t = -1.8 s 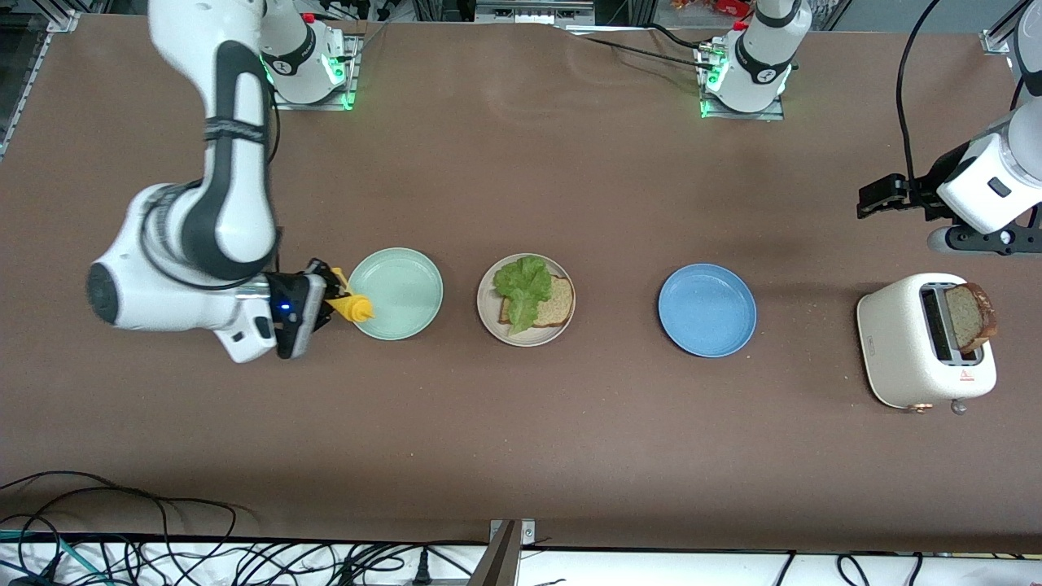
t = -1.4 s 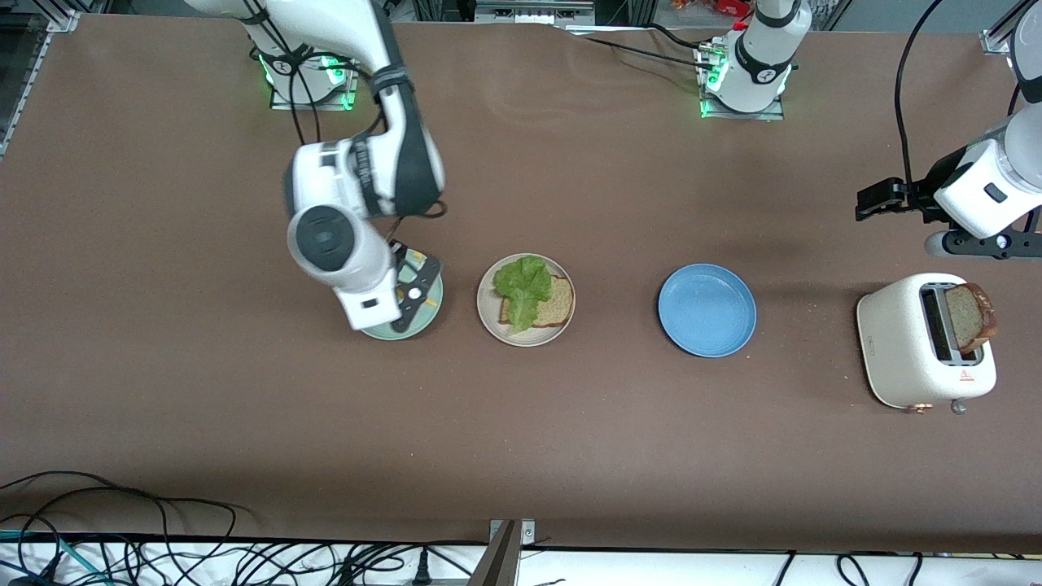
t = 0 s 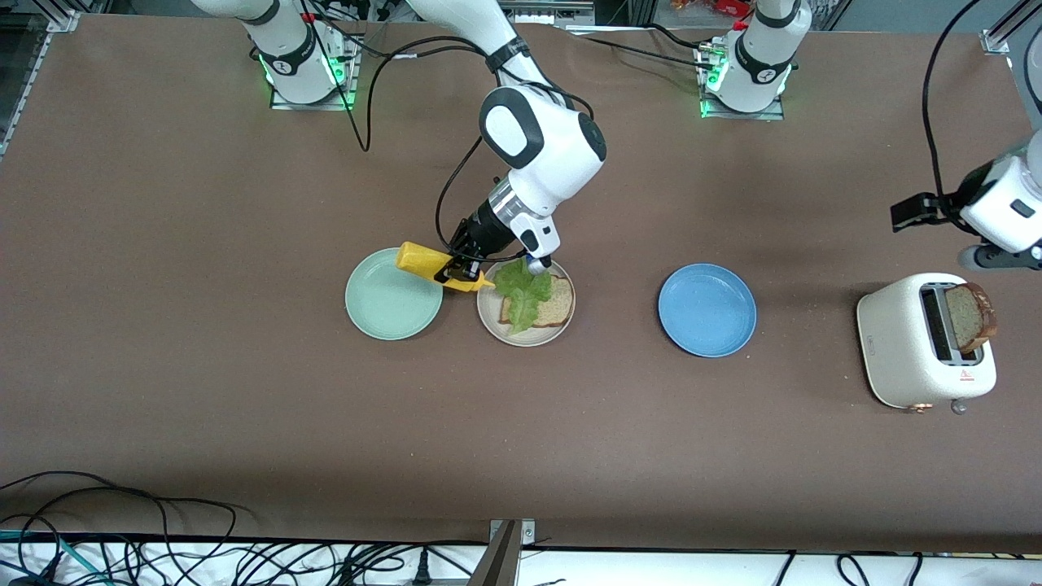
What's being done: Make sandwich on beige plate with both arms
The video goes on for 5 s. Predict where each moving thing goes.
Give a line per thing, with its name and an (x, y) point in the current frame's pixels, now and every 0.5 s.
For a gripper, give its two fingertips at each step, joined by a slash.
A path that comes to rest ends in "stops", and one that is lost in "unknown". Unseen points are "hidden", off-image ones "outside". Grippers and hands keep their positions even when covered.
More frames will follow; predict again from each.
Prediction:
yellow mustard bottle: (431, 265) (410, 268) (384, 290) (356, 315) (305, 297) (263, 293) (273, 289) (289, 288) (297, 286) stops
toasted bread slice: (969, 317) (969, 317) (969, 317) (969, 317) (970, 318) (981, 325) (979, 327) (917, 311) (808, 302) (713, 294) (636, 287)
robot's left gripper: (896, 225)/(963, 222) (955, 260)/(1023, 258) (959, 289)/(1023, 288) (958, 305)/(1009, 305) (972, 306)/(981, 306) (994, 313)/(1001, 313) (1011, 307)/(1017, 308) (935, 291)/(941, 292) (829, 288)/(833, 290) (732, 283)/(735, 285) (652, 274)/(655, 275)
robot's right gripper: (437, 279)/(437, 276) (422, 283)/(423, 280) (395, 295)/(397, 291) (359, 312)/(361, 308) (309, 296)/(310, 292) (280, 293)/(280, 289) (287, 291)/(287, 287) (304, 287)/(304, 284) (309, 291)/(309, 286) (303, 308)/(302, 273) (228, 304)/(229, 262)

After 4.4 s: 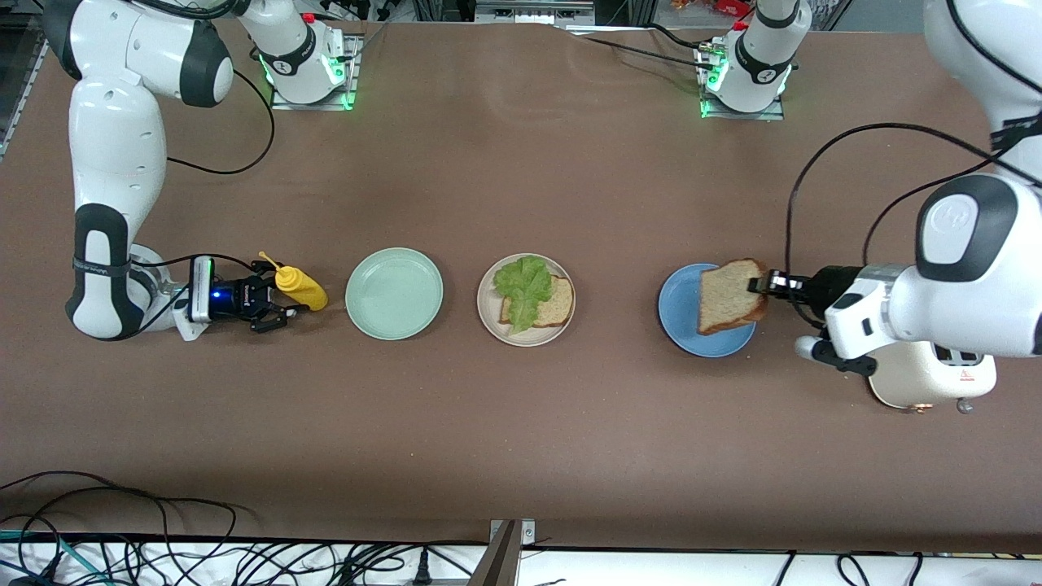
toasted bread slice: (733, 296) (656, 289) (588, 285) (545, 294) (535, 291) (529, 286) (527, 291) (530, 298) stops
robot's left gripper: (752, 284)/(756, 285) (673, 278)/(676, 279) (603, 280)/(606, 281) (559, 287)/(562, 287) (547, 284)/(549, 284) (544, 279)/(547, 279) (542, 286)/(544, 286) (547, 295)/(566, 293) (558, 302)/(590, 299) (590, 312)/(626, 314) (627, 318)/(667, 321)
robot's right gripper: (309, 303)/(308, 277) (251, 307)/(252, 265) (184, 310)/(182, 264) (168, 317)/(171, 268) (132, 316)/(146, 268) (105, 301)/(140, 261) (93, 272)/(141, 240) (82, 234)/(146, 220) (54, 219)/(119, 214) (65, 210)/(125, 213) (65, 211)/(125, 214)

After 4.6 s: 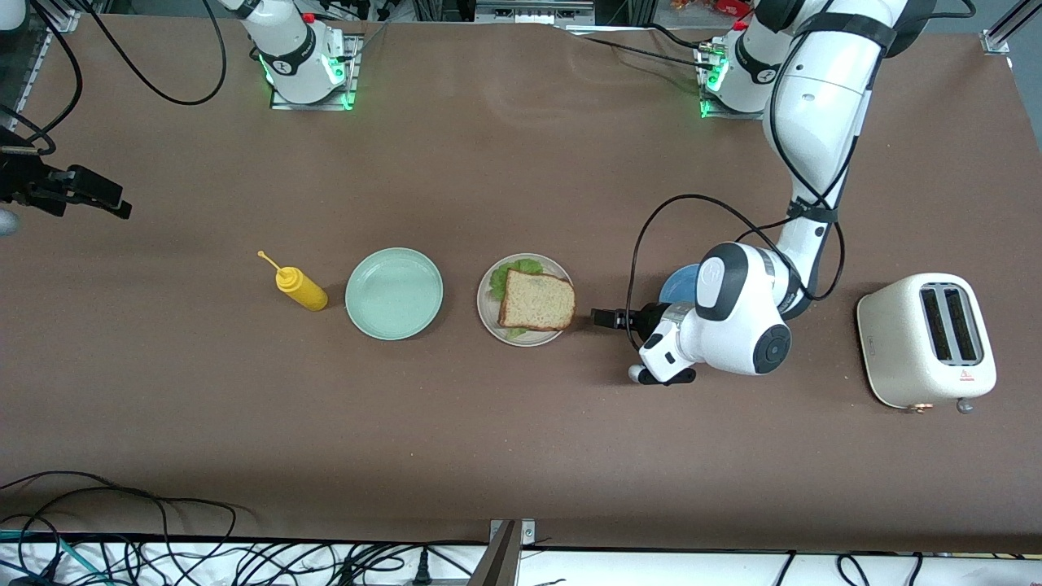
robot's left gripper: (593, 313)/(629, 315) (634, 318)/(675, 321) (694, 310)/(739, 315) (771, 309)/(823, 311) (810, 289)/(868, 289) (853, 235)/(917, 236) (885, 174)/(955, 176) (876, 170)/(945, 172) (866, 174)/(930, 177) (867, 178)/(931, 181) (870, 186)/(933, 188)

